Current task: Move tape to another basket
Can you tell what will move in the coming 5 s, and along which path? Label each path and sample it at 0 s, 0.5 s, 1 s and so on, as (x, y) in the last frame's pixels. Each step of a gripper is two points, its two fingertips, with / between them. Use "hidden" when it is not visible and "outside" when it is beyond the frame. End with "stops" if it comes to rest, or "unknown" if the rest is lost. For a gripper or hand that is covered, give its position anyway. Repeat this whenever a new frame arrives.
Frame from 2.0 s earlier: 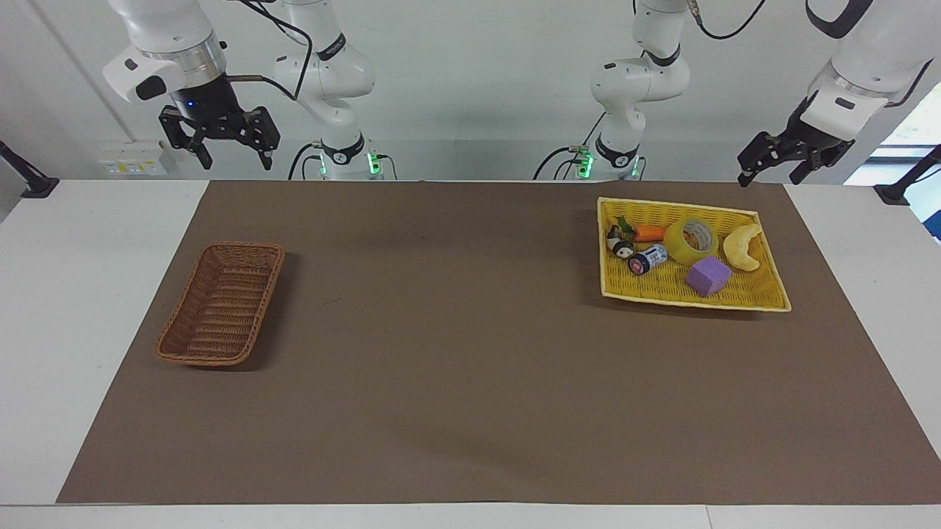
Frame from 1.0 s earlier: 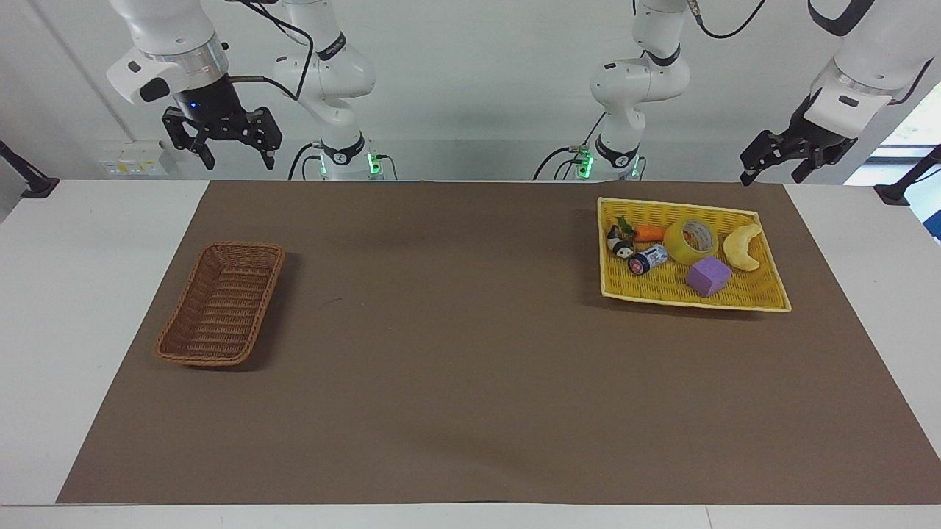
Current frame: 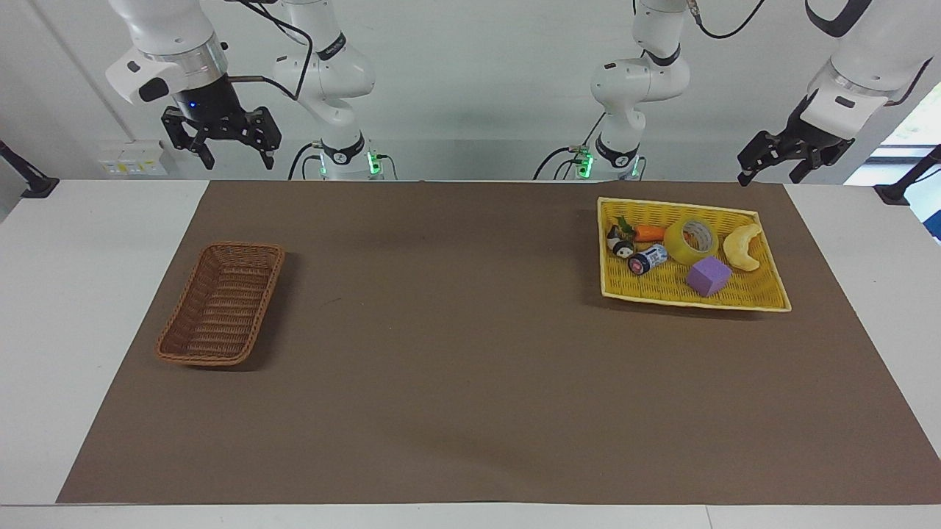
yellow tape roll: (691, 241) (691, 241) (691, 241) (691, 241) (691, 241) (691, 241) (691, 241) (690, 239) (703, 230) (694, 224) (641, 223)
robot's left gripper: (745, 182)/(793, 179) (744, 183)/(792, 180) (756, 181)/(802, 183) (766, 194)/(810, 200) (749, 218)/(788, 223) (709, 232)/(744, 235) (695, 233)/(726, 236) (700, 238)/(712, 239) (719, 232)/(727, 232) (711, 222)/(719, 221) (657, 221)/(665, 218)
robot's right gripper: (213, 165)/(268, 165) (213, 165)/(268, 165) (213, 165)/(268, 165) (213, 165)/(268, 165) (212, 165)/(267, 165) (212, 165)/(267, 165) (212, 165)/(267, 165) (212, 165)/(267, 165) (212, 165)/(267, 165) (216, 163)/(271, 163) (262, 180)/(311, 173)

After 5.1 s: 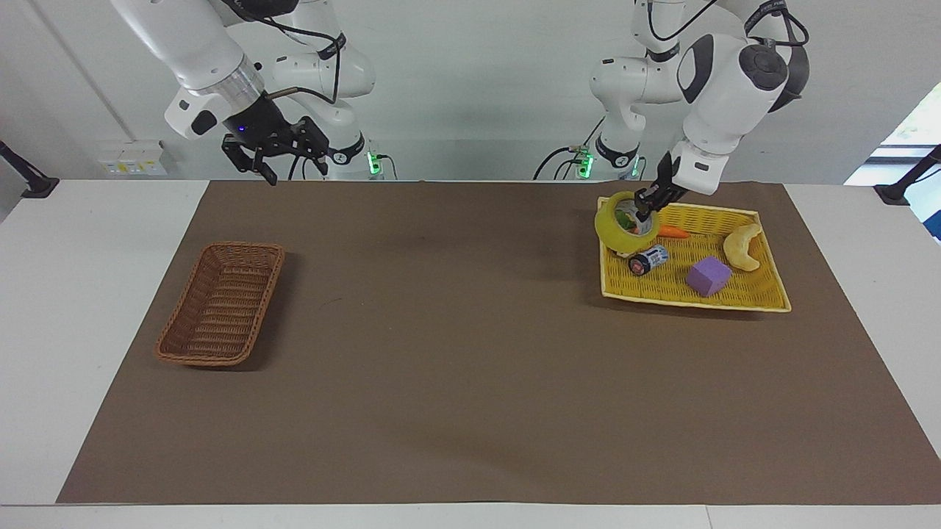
yellow tape roll: (626, 223) (568, 208) (521, 194) (481, 174) (468, 171) (461, 171) (450, 167) (443, 165) (413, 164) (343, 177) (259, 211)
robot's left gripper: (641, 219)/(649, 216) (583, 204)/(591, 201) (534, 193)/(543, 191) (492, 172)/(500, 172) (481, 174)/(489, 175) (477, 174)/(485, 175) (465, 168)/(474, 170) (460, 160)/(483, 165) (509, 160)/(544, 162) (579, 190)/(617, 194) (658, 197)/(701, 198)
robot's right gripper: (277, 181)/(324, 172) (345, 179)/(385, 169) (389, 181)/(422, 172) (432, 186)/(465, 179) (427, 179)/(459, 168) (425, 171)/(458, 158) (433, 165)/(457, 156) (437, 167)/(439, 166) (426, 169)/(426, 169) (330, 173)/(330, 173) (254, 203)/(254, 203)

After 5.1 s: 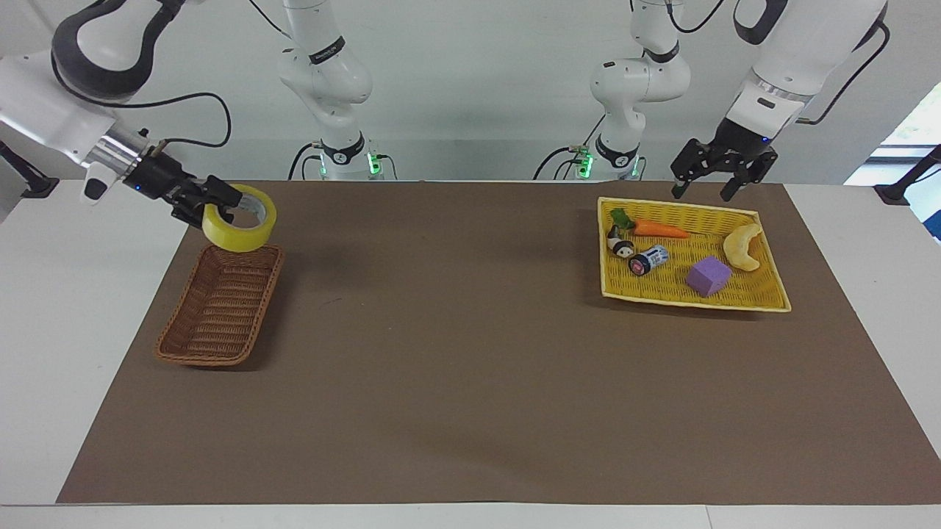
yellow tape roll: (240, 219) (223, 272) (223, 289) (226, 291) (231, 289) (231, 290) (228, 295) (228, 295) (223, 300) stops
robot's left gripper: (675, 196)/(720, 198) (723, 186)/(772, 186) (728, 191)/(777, 192) stops
robot's right gripper: (242, 222)/(242, 222) (223, 281)/(223, 281) (222, 295)/(222, 295) (230, 294)/(230, 294) (232, 294)/(232, 294) (230, 297)/(235, 294) (217, 300)/(239, 289) (211, 301)/(237, 288) (197, 305)/(225, 290) (181, 314)/(220, 295) (186, 309)/(231, 293)

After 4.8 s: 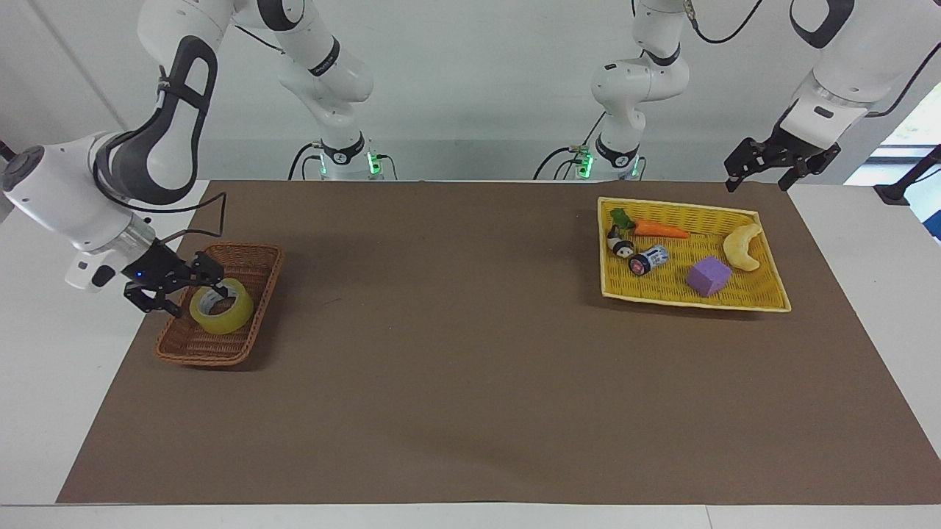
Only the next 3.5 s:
robot's right gripper: (183, 313)/(225, 295) (205, 304)/(251, 291) (258, 285)/(304, 281) (258, 237)/(308, 236) (226, 176)/(278, 176) (221, 155)/(274, 155) (218, 157)/(271, 156) (211, 155)/(265, 154)

